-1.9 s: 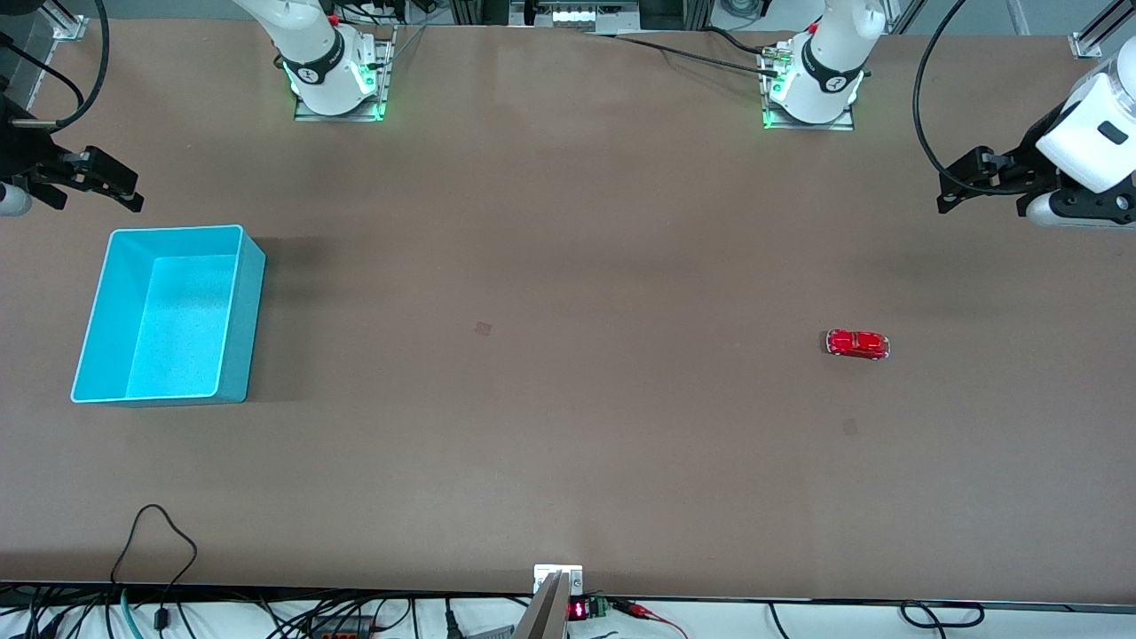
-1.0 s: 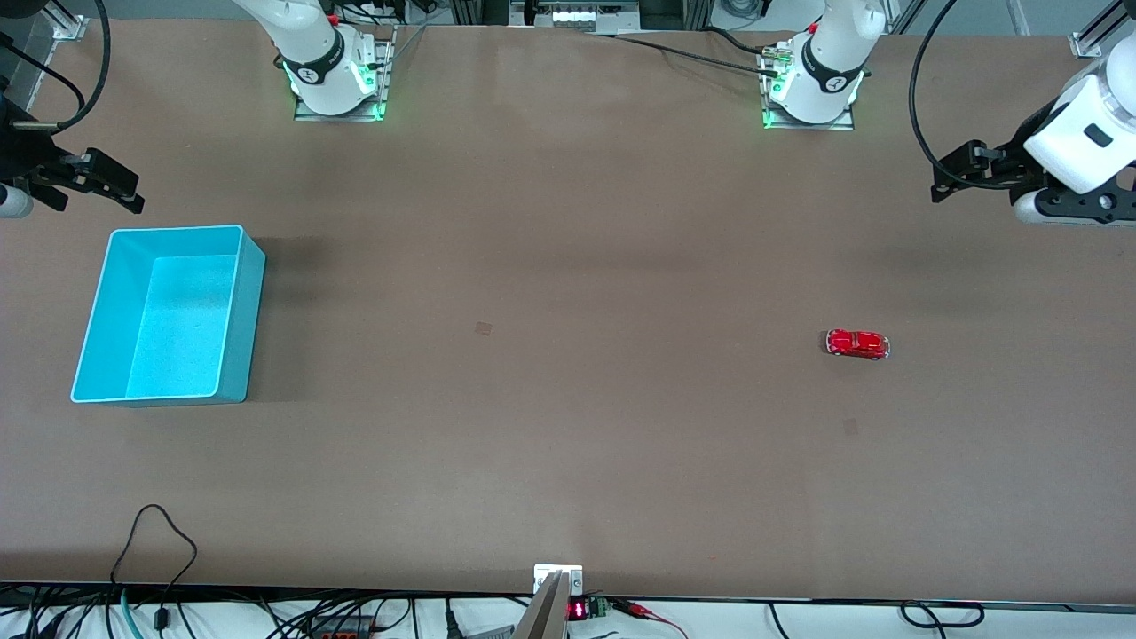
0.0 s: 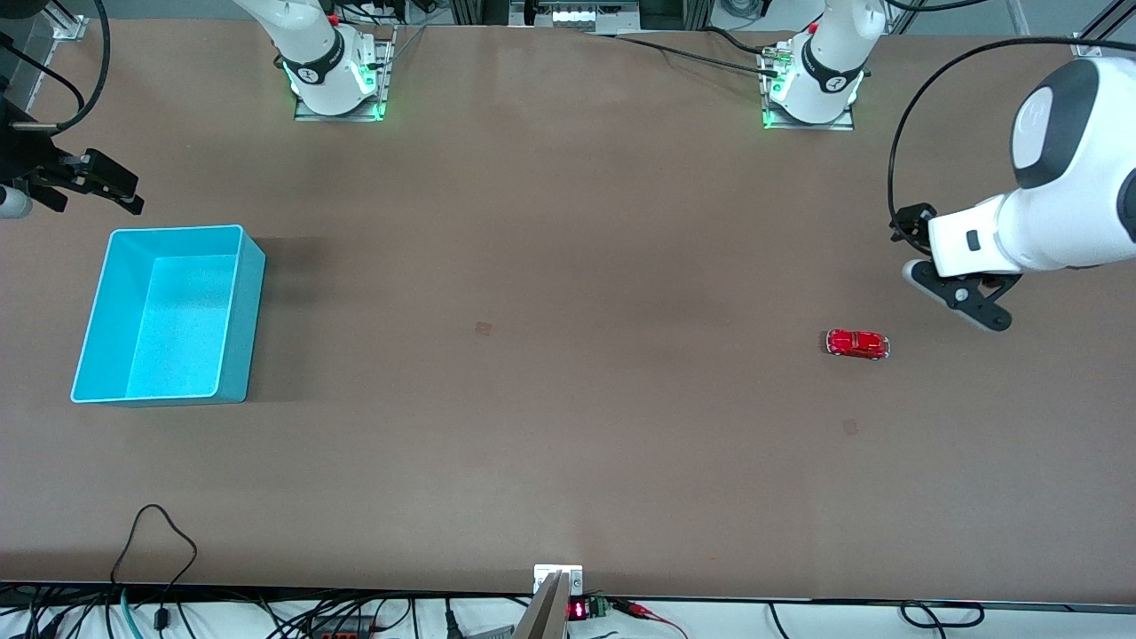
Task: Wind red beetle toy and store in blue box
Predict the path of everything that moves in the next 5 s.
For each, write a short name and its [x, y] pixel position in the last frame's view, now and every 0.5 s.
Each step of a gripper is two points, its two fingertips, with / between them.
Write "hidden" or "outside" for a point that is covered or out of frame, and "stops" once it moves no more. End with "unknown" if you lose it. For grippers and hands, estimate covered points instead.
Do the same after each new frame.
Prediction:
red beetle toy car: [857, 344] [857, 344] [857, 344] [857, 344] [857, 344] [857, 344] [863, 344] [900, 347] [944, 347] [936, 345] [858, 341]
robot's left gripper: [898, 235]/[951, 268] [891, 283]/[926, 331] [880, 310]/[897, 356] [875, 320]/[883, 365] [865, 320]/[871, 361] [858, 331]/[861, 351] [861, 331]/[864, 352] [901, 335]/[906, 355] [948, 334]/[953, 354] [959, 334]/[964, 355] [965, 327]/[974, 373]
robot's right gripper: [64, 205]/[134, 208] [64, 205]/[134, 208] [75, 215]/[144, 218] [64, 219]/[134, 221] [66, 224]/[135, 227] [63, 225]/[133, 228] [48, 225]/[120, 229] stops

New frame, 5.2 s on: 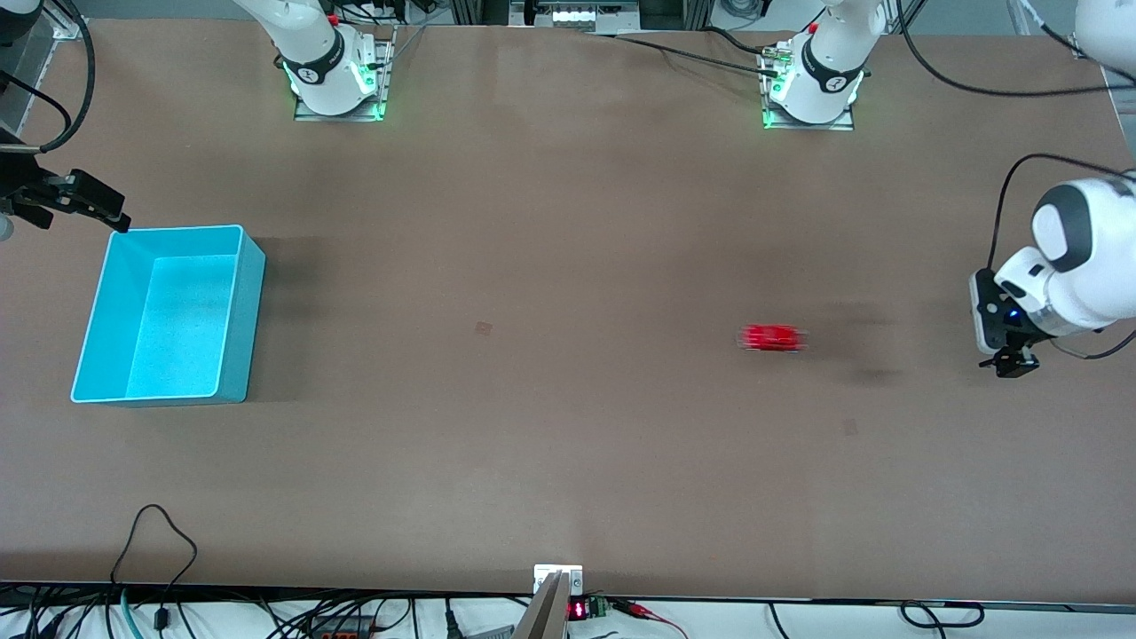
red beetle toy car: [772, 337] [521, 323] [298, 307] stops
robot's left gripper: [977, 314]/[985, 363] [1017, 268]/[1036, 322] [1057, 236]/[1091, 292] [1018, 216]/[1063, 268] [957, 212]/[1019, 250] [932, 223]/[1001, 227] [975, 198]/[1050, 199] stops
robot's right gripper: [50, 222]/[121, 226] [51, 223]/[122, 226] [56, 227]/[126, 230] [77, 242]/[144, 245] [85, 245]/[152, 248] [136, 273]/[196, 272] [197, 303]/[247, 280] [244, 306]/[281, 270] [268, 326]/[283, 281] [285, 334]/[292, 290] [293, 327]/[298, 283]

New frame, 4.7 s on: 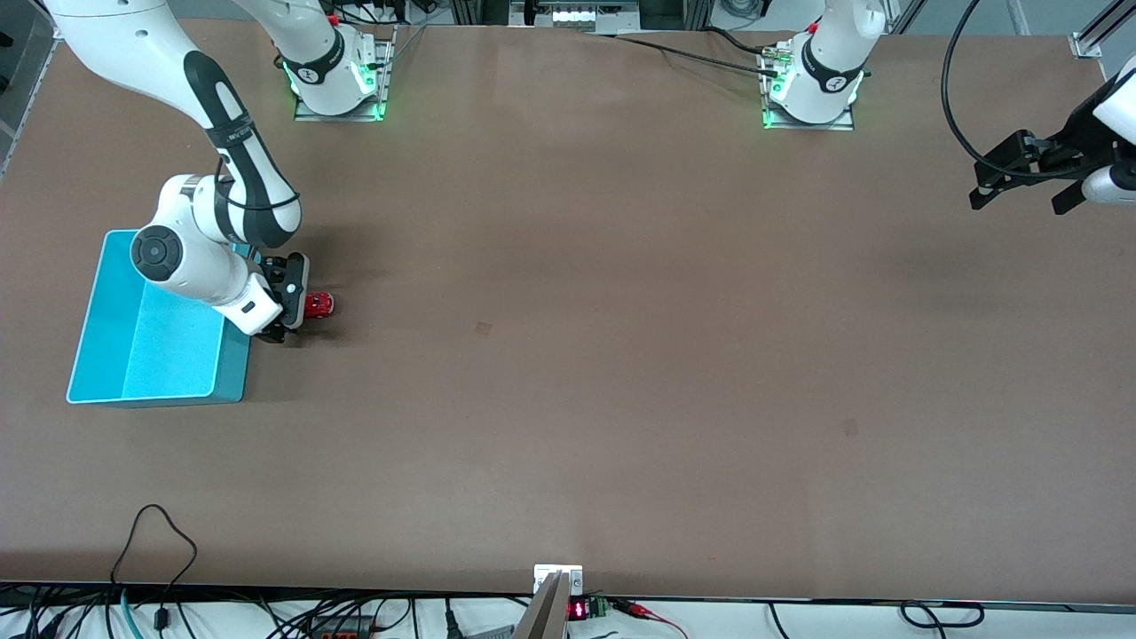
red beetle toy car: [304, 307] [304, 307] [303, 307] [275, 316] [236, 320] [186, 316] [165, 314] [176, 313] [189, 313] stops
robot's right gripper: [289, 330]/[295, 286] [297, 324]/[301, 287] [303, 317]/[304, 296] [276, 334]/[285, 312] [217, 335]/[239, 317] [160, 326]/[185, 318] [148, 312]/[170, 311] [162, 315]/[183, 315] [173, 317]/[199, 318] [144, 320]/[189, 321] [118, 305]/[170, 305]

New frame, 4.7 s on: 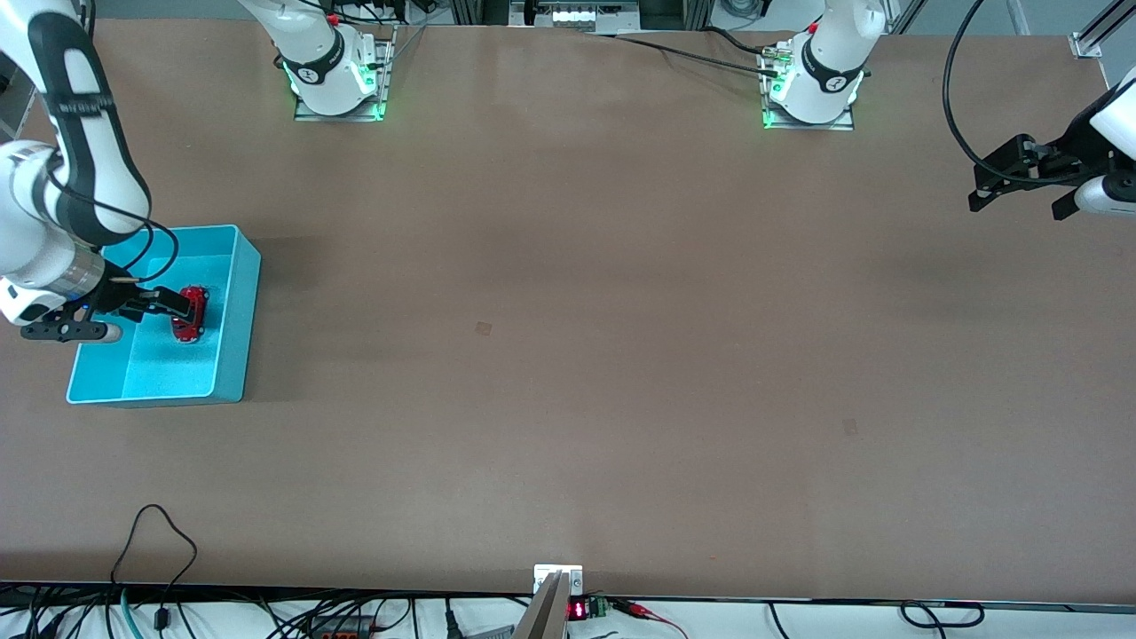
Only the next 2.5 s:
robot's right gripper: [140, 317]/[187, 317] [99, 277]/[158, 279] [46, 247]/[110, 253] [39, 218]/[104, 225] [56, 202]/[123, 206] [52, 200]/[120, 205]

